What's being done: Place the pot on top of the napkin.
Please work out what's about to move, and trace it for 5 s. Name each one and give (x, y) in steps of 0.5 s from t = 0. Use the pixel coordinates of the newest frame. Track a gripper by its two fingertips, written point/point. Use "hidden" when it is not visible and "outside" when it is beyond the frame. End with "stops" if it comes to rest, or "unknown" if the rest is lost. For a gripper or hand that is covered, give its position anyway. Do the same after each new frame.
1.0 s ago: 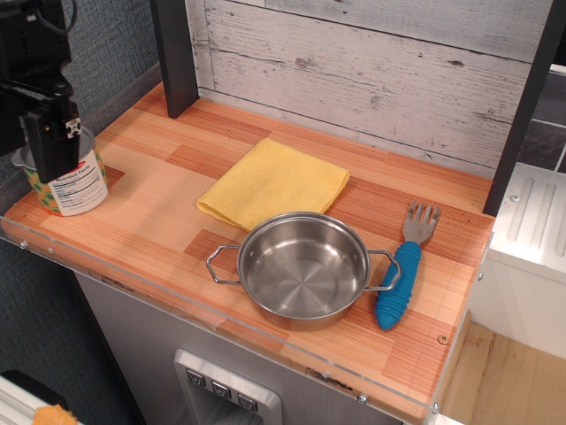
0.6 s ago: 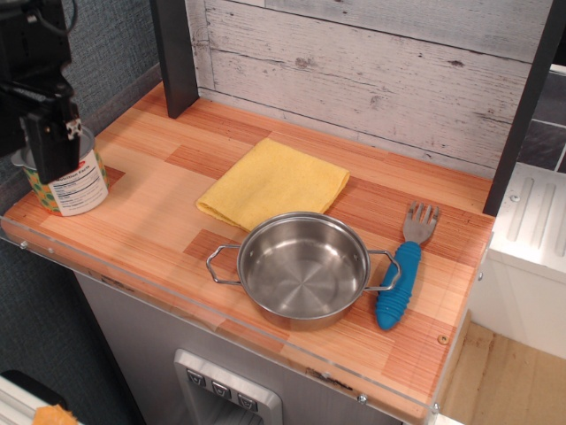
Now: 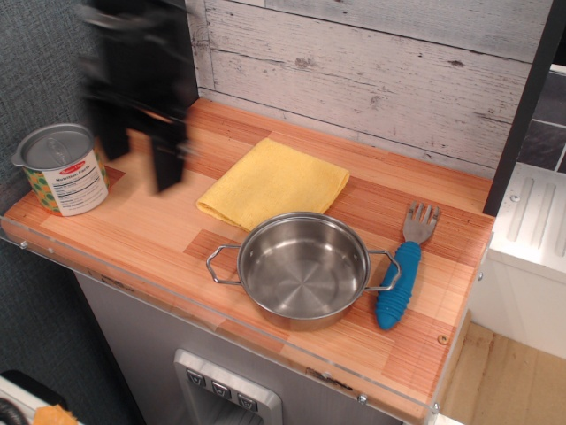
small steel pot: (303, 271) (303, 271) (303, 271) (303, 271) (303, 273) (293, 262) (278, 223) (262, 179) (276, 181) (277, 182) (272, 181)
black robot gripper: (116, 157)/(169, 188) (197, 185)/(246, 222) (232, 213)/(277, 251) (248, 235)/(281, 264) (251, 249)/(269, 263) (240, 241)/(253, 250) (224, 210)/(237, 217) (210, 176)/(223, 182) (225, 177)/(238, 182) (223, 179)/(247, 190) (203, 173)/(251, 189)

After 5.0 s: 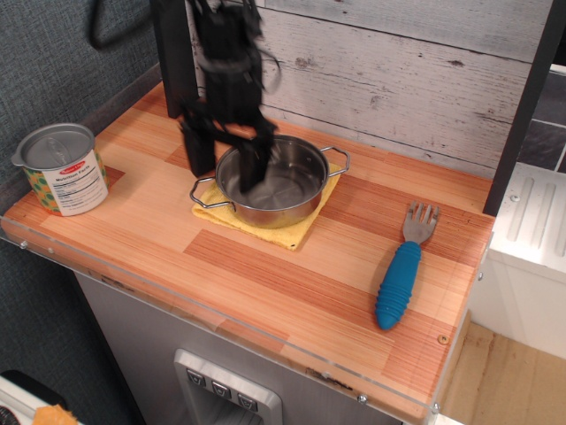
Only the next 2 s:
black robot gripper: (203, 173)/(251, 189) (158, 133)/(217, 152) (163, 132)/(220, 158) (182, 151)/(238, 185) (160, 167)/(221, 205)

